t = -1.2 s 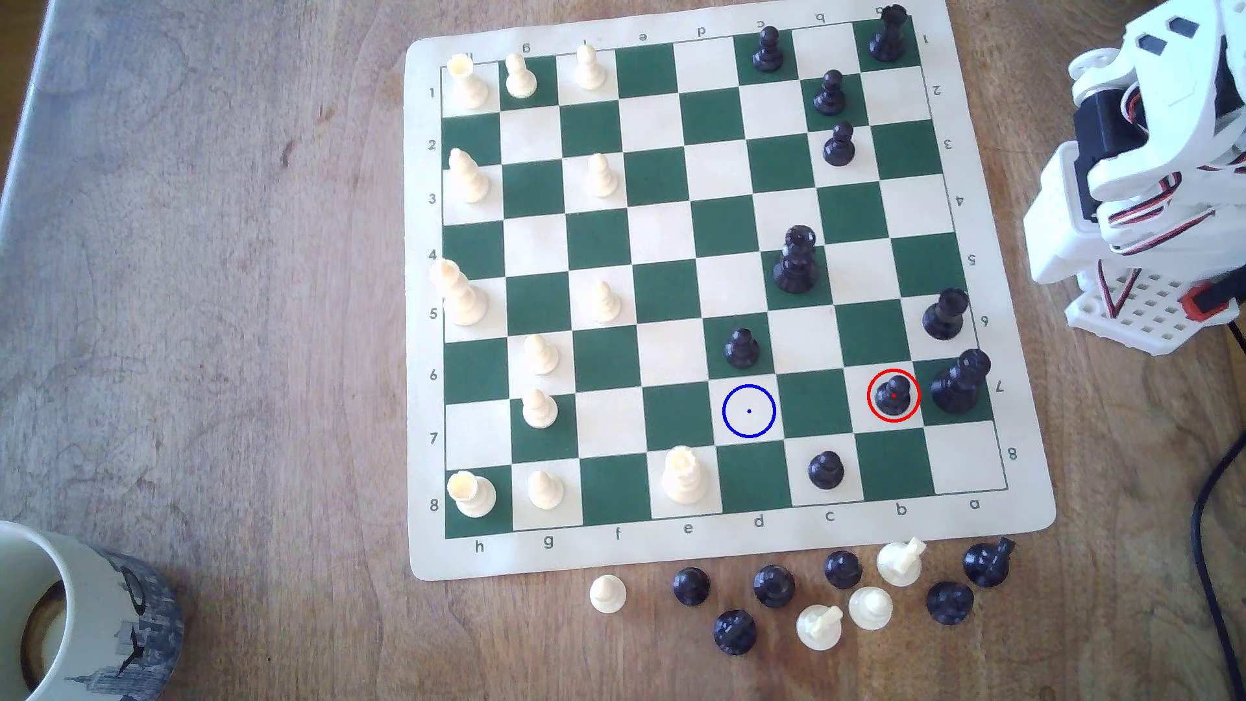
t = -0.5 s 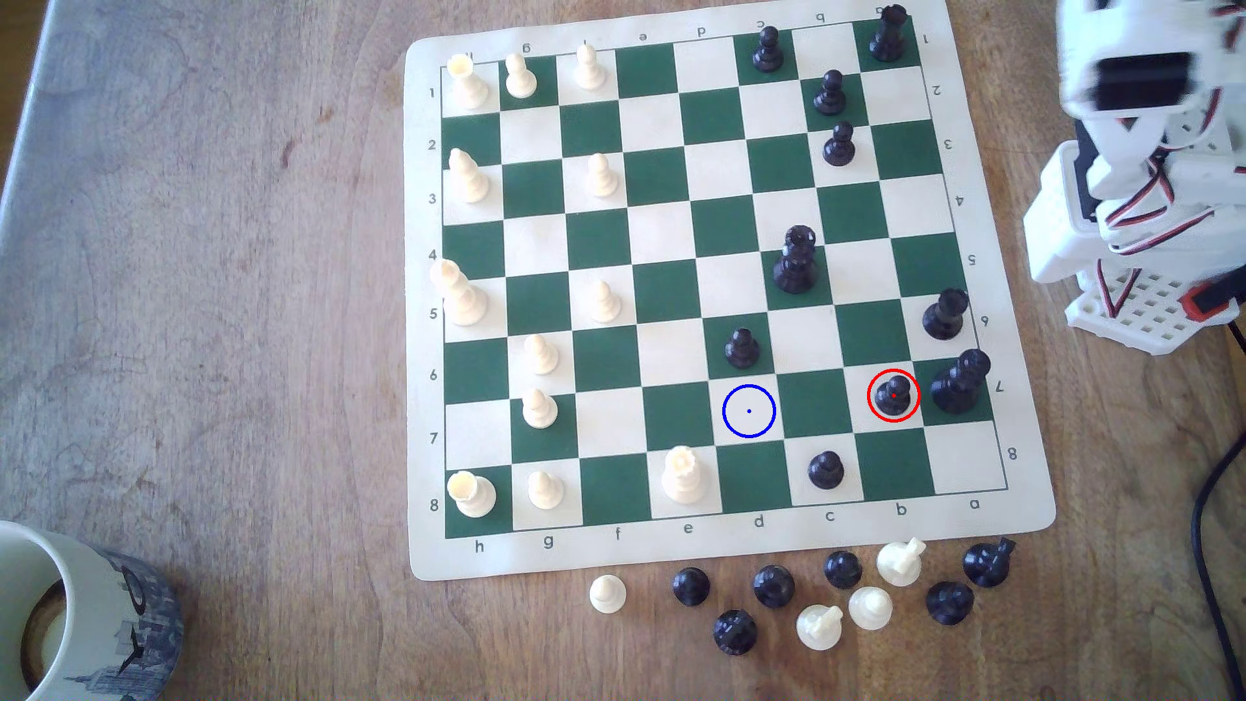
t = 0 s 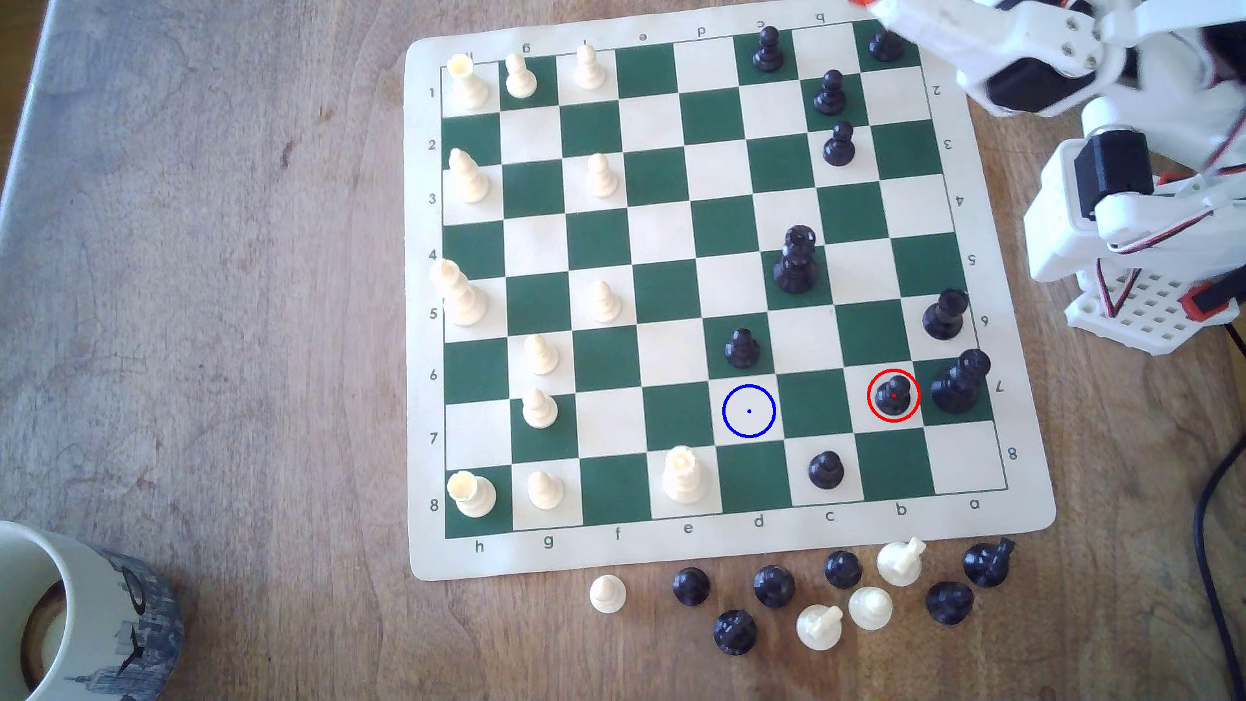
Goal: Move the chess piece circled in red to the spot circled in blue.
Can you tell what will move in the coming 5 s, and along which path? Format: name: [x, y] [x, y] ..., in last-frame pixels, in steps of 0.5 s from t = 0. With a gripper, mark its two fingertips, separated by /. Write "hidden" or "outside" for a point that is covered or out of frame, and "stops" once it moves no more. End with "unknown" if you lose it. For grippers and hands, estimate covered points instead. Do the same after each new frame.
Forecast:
black pawn: [892, 395] [892, 395] [892, 395] [892, 395] [892, 395] [892, 395] [891, 395] [890, 393] [891, 383] [853, 383] [820, 396]
gripper: [821, 7]/[821, 7] [895, 245]/[895, 245] [932, 334]/[925, 317] [920, 385]/[908, 355] [909, 398]/[896, 367] [896, 392]/[884, 360] [888, 399]/[877, 367] [893, 404]/[884, 381] [892, 401]/[888, 388] [869, 383]/[864, 370] [818, 417]/[814, 405]

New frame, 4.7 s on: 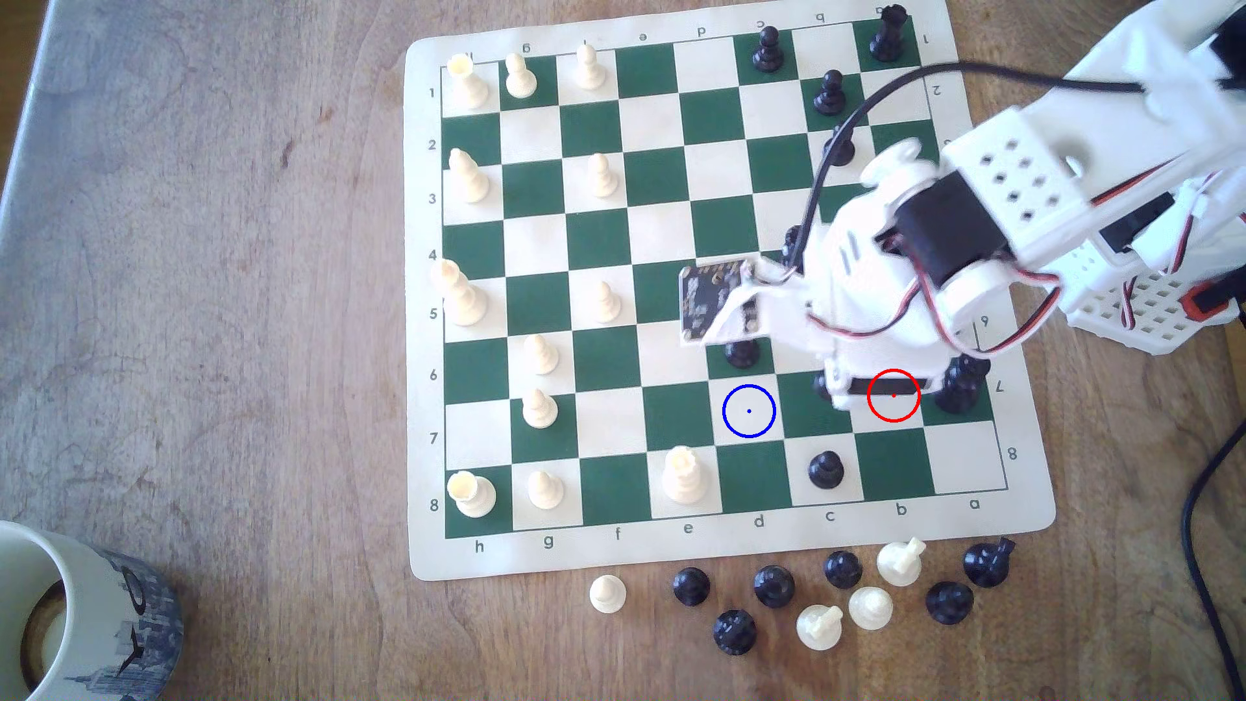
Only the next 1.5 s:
black pawn: [831, 386] [812, 403] stops
gripper: [835, 401]/[832, 388] [814, 423]/[811, 411] [817, 424]/[812, 407] [787, 373]/[778, 325]

